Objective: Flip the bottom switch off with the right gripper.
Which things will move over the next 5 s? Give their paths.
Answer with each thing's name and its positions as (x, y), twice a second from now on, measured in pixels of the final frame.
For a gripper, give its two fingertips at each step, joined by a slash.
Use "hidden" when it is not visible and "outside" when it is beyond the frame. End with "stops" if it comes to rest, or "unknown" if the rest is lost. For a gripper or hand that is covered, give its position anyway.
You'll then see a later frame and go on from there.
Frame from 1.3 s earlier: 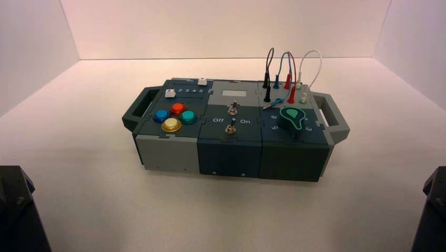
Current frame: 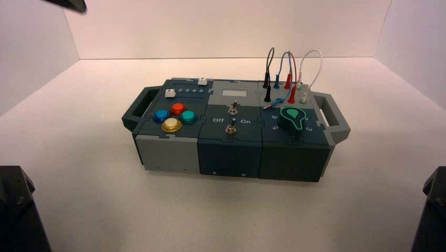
robot's left gripper: (66, 5)/(66, 5) (87, 47)/(87, 47) (97, 54)/(98, 54) (122, 66)/(122, 66) (134, 73)/(134, 73) (138, 86)/(138, 86) (142, 105)/(142, 105) (143, 111)/(144, 111) stops
robot's right gripper: outside outside (304, 42)/(305, 42) (267, 75)/(267, 75) (252, 89)/(253, 89) (249, 92)/(249, 92) (242, 95)/(243, 95) (227, 107)/(227, 107) (238, 109)/(239, 109) (242, 120)/(242, 120) (239, 127)/(240, 126)

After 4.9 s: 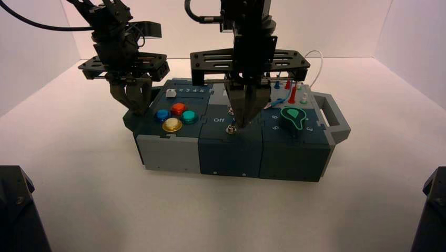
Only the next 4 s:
robot's right gripper: (239, 126)/(240, 126) (238, 127)/(238, 127) (233, 126)/(233, 126) (230, 125)/(230, 125) (215, 115)/(215, 115) (229, 107)/(230, 107) (240, 123)/(240, 123) (230, 127)/(231, 127) (224, 124)/(224, 124)

